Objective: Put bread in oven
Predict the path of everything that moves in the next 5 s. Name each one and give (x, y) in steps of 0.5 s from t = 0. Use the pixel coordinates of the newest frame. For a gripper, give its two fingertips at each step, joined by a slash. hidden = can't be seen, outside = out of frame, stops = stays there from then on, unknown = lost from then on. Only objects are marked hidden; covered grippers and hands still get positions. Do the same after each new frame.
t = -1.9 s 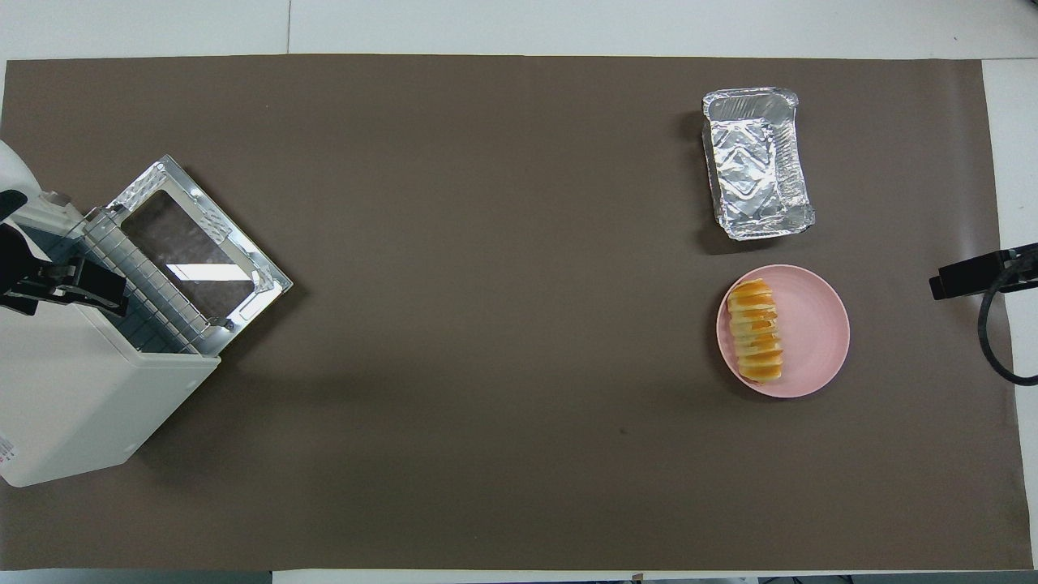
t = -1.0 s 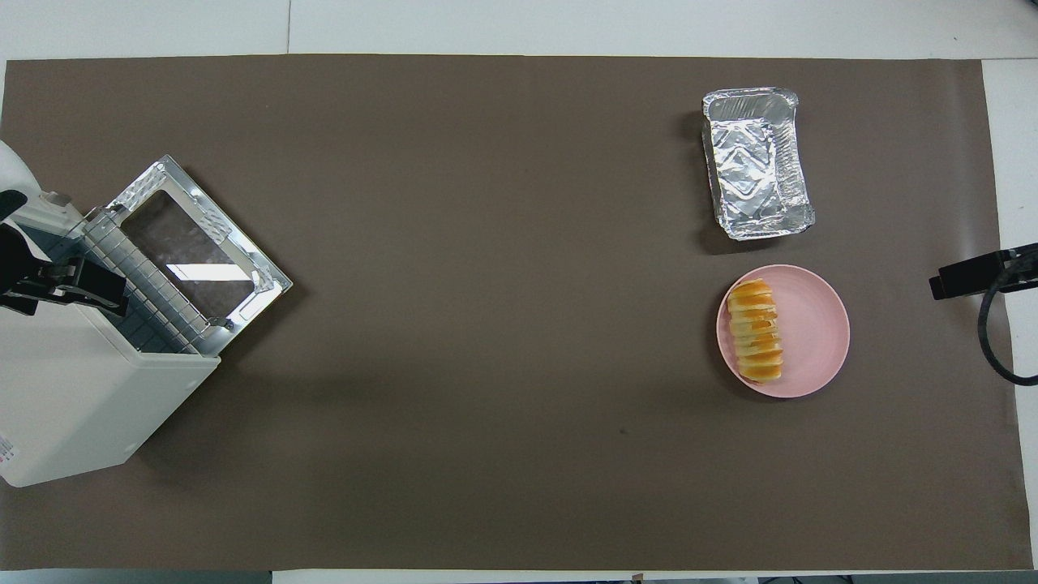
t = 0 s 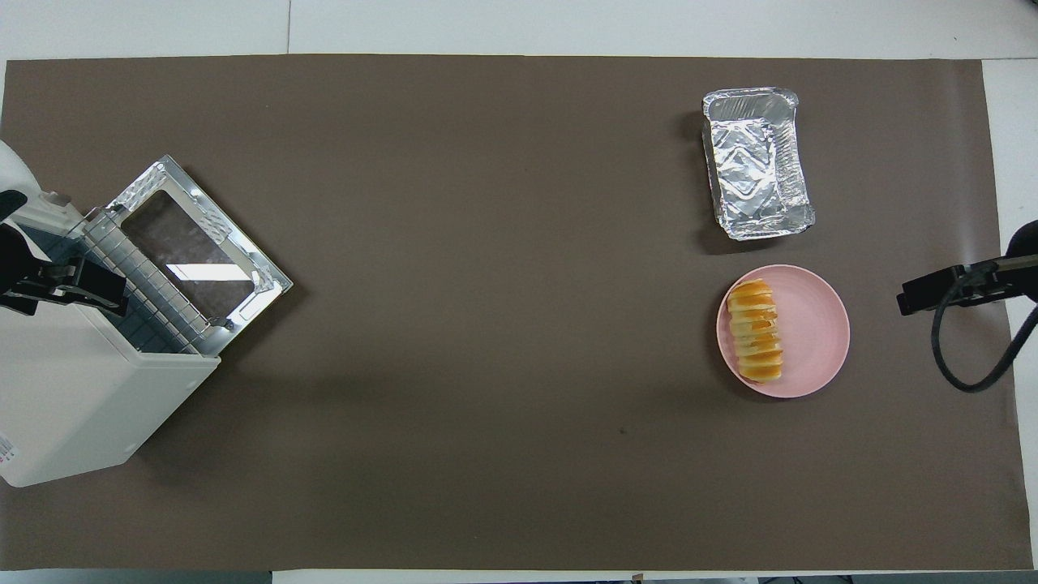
ridged golden bread: (756, 331) (756, 331) (756, 331) (756, 331) (756, 331) (756, 331) (756, 331) (763, 320) (776, 299) (788, 205) (759, 176)
robot's right gripper: (992, 291)/(907, 304) (879, 345)/(807, 358) (826, 356)/(764, 367) (804, 327)/(746, 337) (798, 322)/(741, 332) (793, 315)/(737, 326) (783, 313)/(729, 324) (761, 315)/(746, 318) (784, 282)/(775, 284) (789, 194)/(780, 196) (756, 157)/(748, 158)

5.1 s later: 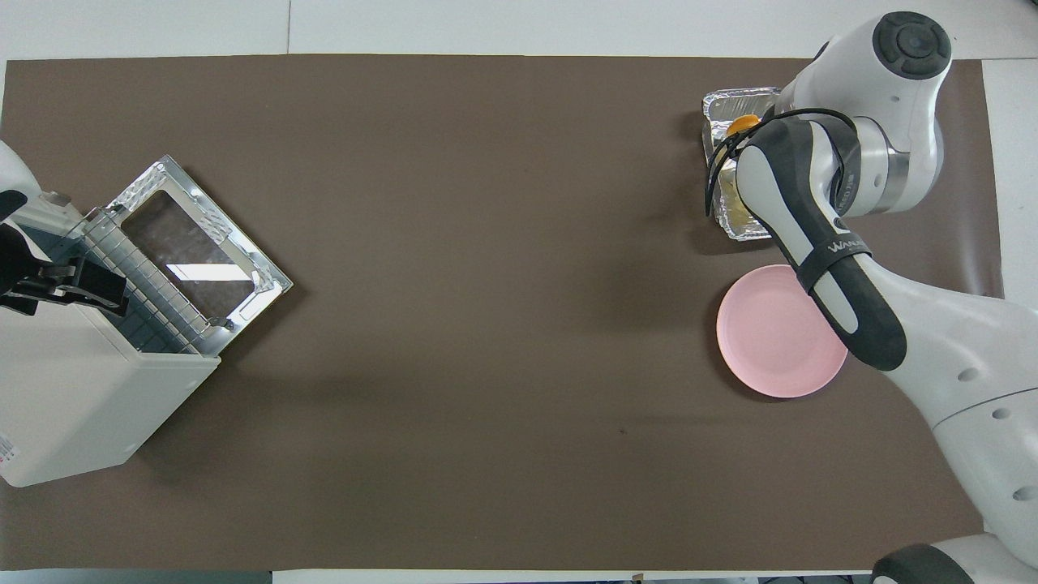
ridged golden bread: (751, 169) (748, 168) (749, 169) (753, 169) (757, 169) (755, 173) (752, 180) (715, 194) (585, 227) (451, 270) (449, 287)
aluminium foil tray: (757, 164) (757, 164) (757, 164) (757, 164) (757, 164) (756, 168) (755, 174) (714, 186) (575, 216) (435, 262) (439, 280)
robot's right gripper: (751, 155)/(743, 157) (755, 159)/(735, 163) (811, 155)/(754, 165) (830, 145)/(773, 158) (816, 155)/(770, 167) (791, 163)/(788, 164) (790, 168)/(789, 168) (754, 174)/(753, 175) (577, 230)/(576, 230) (487, 261)/(486, 261) (482, 280)/(481, 280)

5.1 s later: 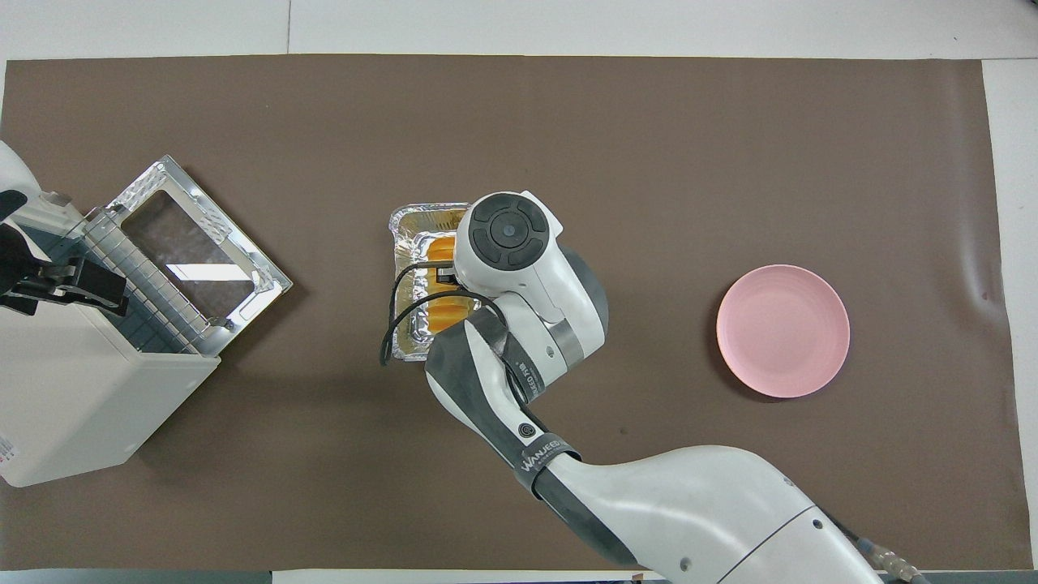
ridged golden bread: (449, 289) (454, 294) (454, 294) (454, 294) (454, 294) (454, 294) (454, 294) (407, 282) (270, 270) (120, 264) (109, 273)
aluminium foil tray: (439, 282) (446, 289) (446, 289) (446, 289) (446, 289) (446, 289) (446, 289) (399, 281) (259, 269) (106, 262) (96, 270)
robot's left gripper: (117, 306)/(30, 306) (117, 306)/(30, 306) (117, 306)/(31, 305) (127, 267)/(34, 272) (362, 221)/(289, 240) (493, 242)/(437, 259) (514, 273)/(488, 283) (421, 241)/(420, 242) (238, 215)/(237, 215) (142, 229)/(141, 229) (138, 236)/(137, 236)
robot's right gripper: (484, 281)/(483, 281) (510, 286)/(476, 285) (660, 215)/(593, 209) (860, 202)/(788, 211) (982, 242)/(893, 260) (1002, 278)/(913, 295) stops

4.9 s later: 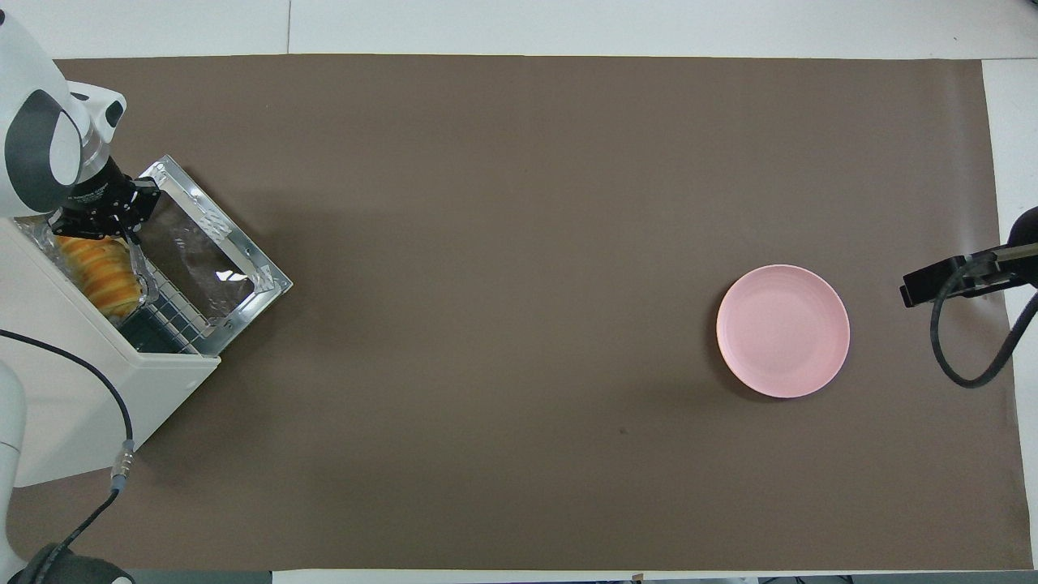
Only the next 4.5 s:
ridged golden bread: (99, 274) (132, 271) (109, 282) stops
aluminium foil tray: (86, 271) (118, 268) (97, 274) stops
robot's left gripper: (132, 238)/(130, 239) (163, 234)/(162, 235) (121, 246)/(120, 246) (123, 252)/(108, 261) (139, 208)/(77, 244) (109, 215)/(27, 241) (67, 270)/outside (80, 301)/outside (76, 306)/outside (92, 299)/(3, 302)

